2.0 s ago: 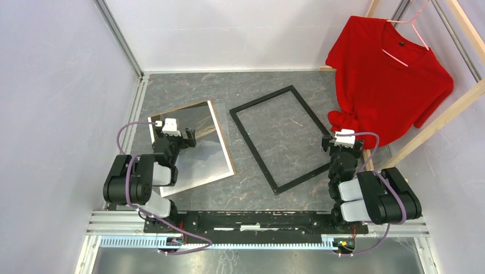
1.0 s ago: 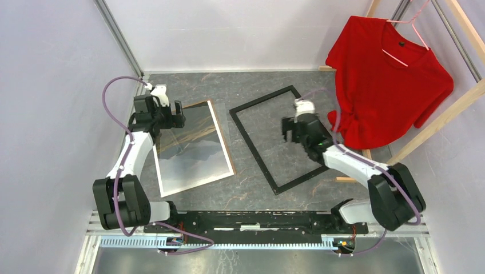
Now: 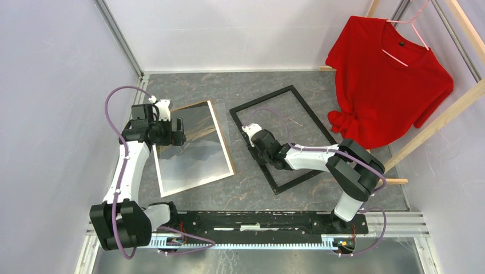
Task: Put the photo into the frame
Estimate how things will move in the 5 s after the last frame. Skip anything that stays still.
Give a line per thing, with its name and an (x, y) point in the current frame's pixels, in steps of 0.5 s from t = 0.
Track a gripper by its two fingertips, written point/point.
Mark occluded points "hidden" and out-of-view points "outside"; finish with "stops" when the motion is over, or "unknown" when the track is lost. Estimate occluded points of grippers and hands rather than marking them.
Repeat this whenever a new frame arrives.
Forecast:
black and wood picture frame: (286, 137) (275, 130) (256, 128) (236, 128) (225, 131) (228, 130) (235, 127) (248, 122) (260, 126) (267, 136) (268, 141)
robot's left gripper: (165, 138)/(185, 139) (169, 137)/(189, 139) (176, 130)/(195, 134) (182, 124)/(201, 128) (183, 118)/(202, 120) (189, 105)/(208, 107) (199, 97)/(219, 100) (210, 92)/(229, 96) (203, 117)/(221, 125) (199, 125)/(216, 134) (195, 127)/(213, 136)
robot's right gripper: (255, 157)/(259, 154) (245, 143)/(249, 142) (228, 132)/(232, 132) (214, 121)/(217, 122) (210, 121)/(212, 123) (212, 116)/(220, 121) (222, 100)/(233, 100) (241, 94)/(250, 93) (278, 98)/(282, 97) (301, 125)/(307, 125) (304, 138)/(308, 138)

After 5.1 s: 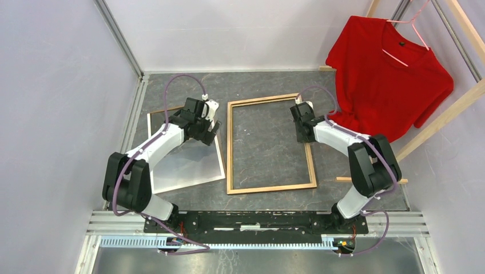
clear glazing sheet: (187, 145) (186, 145) (186, 145) (186, 145) (186, 145) (186, 145) (186, 145) (185, 144) (185, 143) (186, 141) (210, 139)
robot's left gripper: (193, 130)/(210, 139) (184, 133)/(202, 142) (138, 137)/(160, 141) (114, 154)/(137, 154) (116, 160)/(138, 160) (124, 153)/(145, 153) (127, 149)/(147, 149) (128, 148)/(148, 149) (128, 148)/(148, 149) (128, 149)/(148, 149) (131, 148)/(152, 151)
robot's right gripper: (304, 140)/(308, 139) (300, 138)/(315, 136) (257, 116)/(276, 112) (207, 143)/(222, 137) (207, 145)/(223, 141) (205, 143)/(220, 140) (205, 142)/(218, 141) (205, 142)/(218, 141) (198, 139)/(210, 138) (197, 144)/(204, 145) (231, 132)/(231, 132)

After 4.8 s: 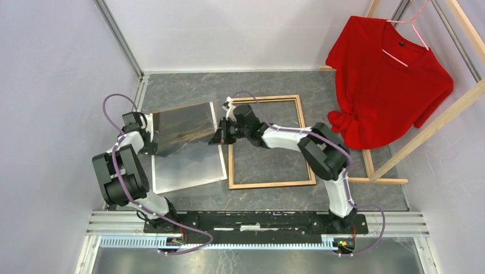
black and wood picture frame: (269, 141) (269, 141) (269, 141) (269, 141) (269, 141) (267, 141) (265, 142) (263, 142) (259, 145) (257, 147) (255, 149)
white-bordered landscape photo: (186, 147) (186, 147) (186, 147) (186, 147) (186, 147) (182, 147) (165, 146) stops
clear glazing sheet: (189, 141) (255, 134) (269, 139) (270, 141) (270, 142) (269, 142) (267, 142) (265, 142) (261, 144) (256, 144) (252, 139)
brown backing board: (186, 145) (186, 145) (186, 145) (186, 145) (186, 145) (182, 145) (165, 145) stops
robot's left gripper: (129, 151)/(150, 153) (174, 123)/(193, 132) (215, 126)/(230, 136) (213, 124)/(229, 134) (207, 132)/(223, 141) (196, 125)/(213, 134) (198, 128)/(215, 137) (221, 136)/(230, 142) (219, 139)/(224, 142) (213, 129)/(224, 136) (184, 122)/(198, 127)
robot's right gripper: (210, 142)/(210, 142) (277, 132)/(277, 132) (298, 140)/(298, 140) (299, 143)/(299, 143) (298, 145)/(298, 145) (296, 148)/(296, 148) (293, 152)/(293, 152) (293, 153)/(293, 153) (288, 156)/(288, 156) (282, 150)/(282, 150) (273, 132)/(273, 132)

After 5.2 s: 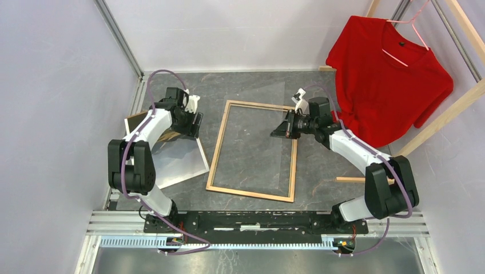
clear glazing sheet: (249, 137) (252, 142) (255, 146) (254, 145) (253, 143) (251, 140) (251, 138) (252, 143) (252, 147) stops
robot's left gripper: (184, 132)/(197, 136) (186, 137)/(199, 141) (191, 137)/(204, 142) (195, 139)/(208, 145) (201, 144)/(211, 150) (203, 146)/(210, 150) (190, 137)/(198, 140) (190, 142)/(197, 144) (190, 145)/(197, 148) (200, 147)/(206, 150) (202, 146)/(208, 150)
robot's right gripper: (271, 134)/(271, 134) (276, 140)/(276, 140) (281, 144)/(281, 144) (281, 146)/(281, 146) (275, 142)/(275, 142) (272, 136)/(272, 136) (273, 135)/(273, 135) (274, 141)/(274, 141) stops

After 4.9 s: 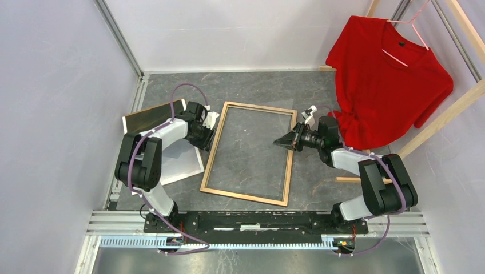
robot's right gripper: (274, 142)/(274, 142) (273, 140)/(273, 140) (272, 140)/(272, 140) (268, 138)/(268, 138) (269, 140)/(269, 140) (270, 143)/(270, 143) (269, 140)/(269, 140) (268, 141)/(268, 141) (264, 138)/(274, 143) (270, 143)/(286, 145) (269, 146)/(285, 147)

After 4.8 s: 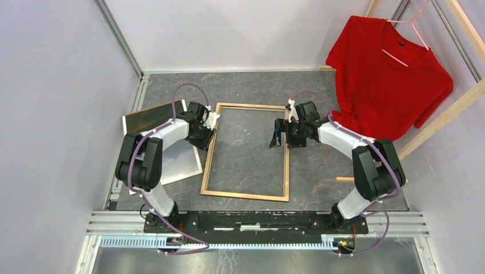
black and wood picture frame: (249, 151) (249, 151) (249, 151) (250, 150) (252, 150) (253, 147) (254, 143) (255, 140) (252, 138) (250, 137) (248, 136)
clear glazing sheet: (249, 150) (249, 150) (249, 150) (250, 150) (252, 150) (253, 147) (254, 143) (255, 140) (252, 138) (250, 137) (248, 136)
robot's left gripper: (202, 146)/(208, 150) (202, 146)/(208, 150) (202, 146)/(208, 150) (203, 146)/(209, 150) (206, 145)/(211, 148) (204, 142)/(210, 146) (214, 143)/(219, 147) (209, 142)/(219, 149) (226, 102)/(240, 118) (247, 119)/(258, 136) (243, 132)/(253, 147)
robot's right gripper: (271, 146)/(287, 147) (267, 144)/(283, 146) (273, 148)/(290, 150) (274, 150)/(291, 152) (275, 151)/(291, 154) (276, 138)/(288, 145) (270, 131)/(271, 136) (268, 129)/(270, 134) (263, 123)/(263, 128) (255, 117)/(255, 122) (253, 116)/(253, 121)

